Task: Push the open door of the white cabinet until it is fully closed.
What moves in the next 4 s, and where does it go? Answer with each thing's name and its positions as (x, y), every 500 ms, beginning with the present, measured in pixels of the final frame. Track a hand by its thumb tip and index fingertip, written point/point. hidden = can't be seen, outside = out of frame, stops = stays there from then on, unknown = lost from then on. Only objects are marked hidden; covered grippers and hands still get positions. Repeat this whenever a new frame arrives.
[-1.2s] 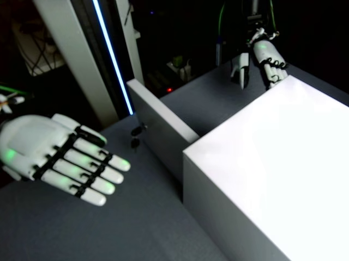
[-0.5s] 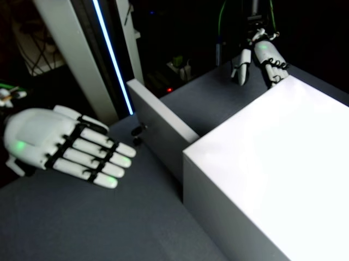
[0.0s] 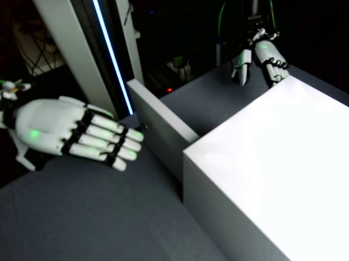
white cabinet door: (163, 135) (167, 134) (180, 128) (196, 125) (210, 125) hidden hidden hidden hidden
left robot hand: (113, 118)/(142, 138) (122, 109)/(153, 127) (136, 104)/(169, 118) (155, 102)/(187, 110) (172, 103)/(203, 113) (177, 104)/(210, 113) (182, 106)/(216, 114) (187, 108)/(223, 114) (158, 95)/(198, 100)
right robot hand: (242, 85)/(276, 90) (244, 84)/(277, 90) (245, 84)/(278, 89) (246, 84)/(279, 89) (246, 83)/(280, 89) (247, 83)/(281, 88) (247, 82)/(282, 88) (248, 82)/(282, 87) (246, 80)/(283, 84)

